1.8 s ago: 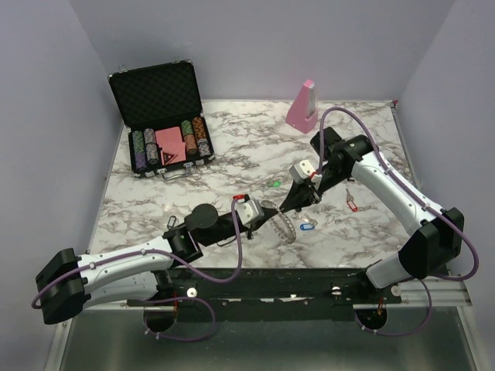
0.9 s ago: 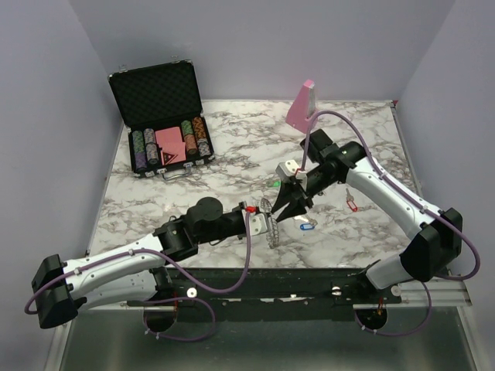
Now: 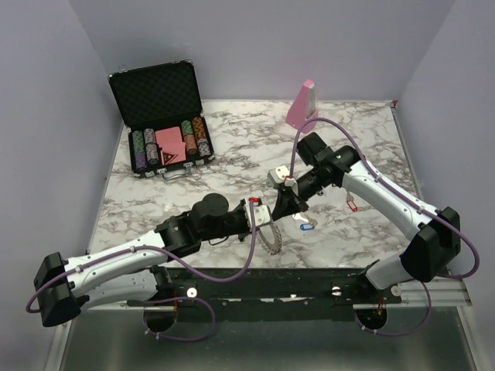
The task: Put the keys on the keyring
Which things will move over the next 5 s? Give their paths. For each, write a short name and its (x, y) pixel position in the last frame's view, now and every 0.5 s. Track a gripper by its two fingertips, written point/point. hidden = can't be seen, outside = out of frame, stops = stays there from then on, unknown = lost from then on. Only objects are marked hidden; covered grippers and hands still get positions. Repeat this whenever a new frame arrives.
large metal keyring with wire loops: (268, 232) (267, 231) (268, 232) (271, 233) (270, 233) (268, 233) (268, 235) (269, 233) (265, 230) (262, 232) (257, 237)
robot's left gripper: (271, 220)/(271, 220) (259, 216)/(265, 229) (257, 219)/(262, 231) (263, 216)/(267, 225) (269, 218)/(270, 221) (267, 218)/(269, 222) (268, 220)/(270, 223) (269, 222)/(269, 222) (264, 224)/(264, 224) (261, 226)/(261, 226) (261, 231)/(261, 231)
robot's right gripper: (272, 219)/(272, 219) (272, 218)/(272, 218) (270, 219)/(270, 219) (270, 221)/(270, 221) (270, 220)/(270, 220) (270, 220)/(270, 220) (270, 220)/(270, 220) (271, 220)/(270, 219) (274, 223)/(269, 215) (278, 230)/(272, 221) (280, 232)/(274, 224)

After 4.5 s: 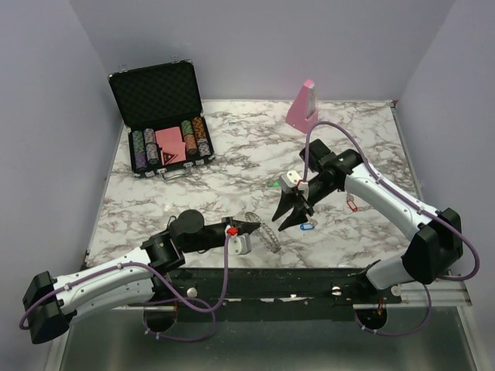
large metal keyring with wire loops: (262, 232) (257, 237) (261, 239) (262, 234) (263, 231) (265, 231) (265, 228) (264, 228) (265, 229) (269, 224) (273, 218)
robot's left gripper: (261, 226)/(261, 226) (261, 231)/(261, 231) (262, 231)/(262, 231) (262, 224)/(262, 224) (264, 220)/(264, 220) (265, 219)/(265, 219) (266, 218)/(266, 218) (265, 218)/(265, 218) (262, 215)/(264, 219) (248, 206)/(259, 224) (261, 202)/(273, 222)
robot's right gripper: (278, 230)/(272, 221) (280, 232)/(274, 224) (274, 228)/(269, 221) (272, 225)/(267, 219) (271, 226)/(267, 221) (270, 225)/(267, 221) (268, 221)/(266, 218) (266, 217)/(265, 216) (266, 215)/(266, 215) (273, 205)/(273, 205) (275, 205)/(275, 205)

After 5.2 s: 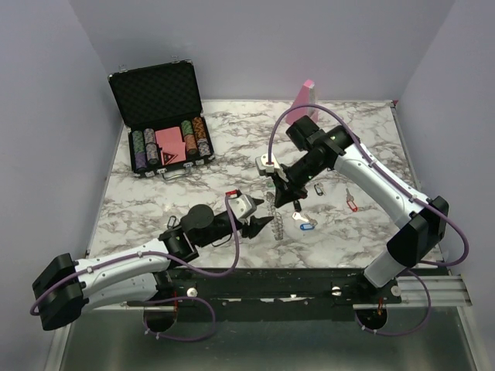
large metal keyring with wire loops: (275, 216) (273, 220) (272, 223) (274, 222) (269, 224) (266, 221) (268, 217) (269, 212) stops
robot's left gripper: (265, 202)/(274, 217) (271, 206)/(274, 211) (274, 208)/(274, 208) (275, 208)/(275, 208) (272, 210)/(272, 210) (264, 211)/(264, 211) (263, 208)/(263, 208) (249, 199)/(260, 219) (267, 194)/(276, 212) (274, 198)/(276, 201) (275, 199)/(276, 201)
robot's right gripper: (276, 206)/(276, 206) (276, 206)/(276, 206) (275, 208)/(275, 208) (276, 209)/(276, 209) (275, 211)/(273, 207) (270, 216)/(268, 211) (266, 213)/(266, 213) (274, 201)/(274, 201) stops

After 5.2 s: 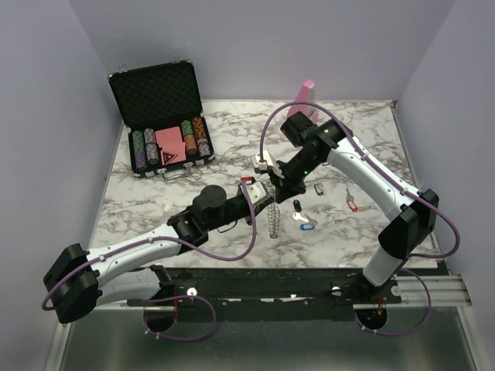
large metal keyring with wire loops: (272, 213) (265, 218) (266, 217) (261, 217) (261, 216) (258, 216) stops
robot's left gripper: (275, 199)/(275, 199) (263, 210)/(263, 210) (263, 205)/(263, 205) (264, 204)/(264, 204) (263, 203)/(263, 203) (258, 204)/(258, 204) stops
robot's right gripper: (277, 202)/(277, 202) (279, 213)/(276, 206) (273, 213)/(268, 206) (267, 207)/(264, 201) (269, 205)/(265, 198) (274, 209)/(269, 201) (268, 216)/(263, 209) (271, 221)/(265, 212) (265, 210)/(261, 204) (261, 206)/(259, 203) (260, 205)/(260, 205)

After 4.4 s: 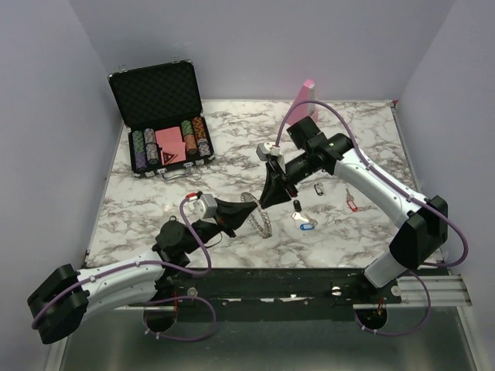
large metal keyring with wire loops: (256, 215) (257, 215) (259, 214) (260, 214) (269, 207) (270, 209) (269, 209) (271, 208) (272, 213) (266, 216) (263, 213)
robot's left gripper: (257, 203)/(257, 203) (258, 203)/(258, 203) (256, 204)/(256, 204) (247, 200)/(255, 211) (248, 191)/(261, 211) (265, 190)/(270, 199) (272, 195)/(275, 199) (273, 196)/(273, 196) (274, 197)/(274, 197) (268, 200)/(268, 200) (264, 195)/(264, 195)
robot's right gripper: (261, 207)/(260, 203) (260, 205)/(260, 205) (259, 204)/(259, 204) (262, 202)/(262, 202) (274, 193)/(274, 193) (277, 195)/(277, 195) (277, 195)/(277, 195) (277, 197)/(277, 197) (277, 198)/(277, 198) (276, 203)/(274, 197) (274, 199)/(272, 193)

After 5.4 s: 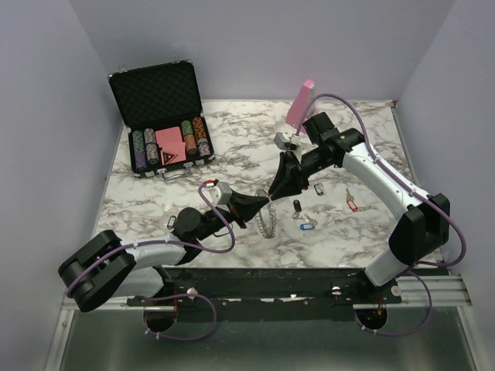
large metal keyring with wire loops: (266, 213) (265, 212) (264, 206) (267, 209) (268, 212) (265, 207) (273, 200) (278, 199) (275, 203) (283, 203) (283, 204)
robot's left gripper: (269, 198)/(269, 198) (268, 196)/(268, 196) (268, 195)/(268, 195) (266, 193)/(266, 193) (266, 193)/(266, 193) (265, 192)/(266, 193) (245, 182)/(258, 201) (266, 185)/(274, 198) (276, 187)/(279, 193) (278, 189)/(279, 190) (279, 190)/(279, 190)
robot's right gripper: (271, 198)/(269, 193) (270, 197)/(268, 192) (269, 197)/(268, 194) (270, 197)/(269, 194) (269, 196)/(269, 194) (267, 192)/(267, 192) (279, 186)/(279, 186) (281, 187)/(281, 187) (281, 188)/(281, 188) stops

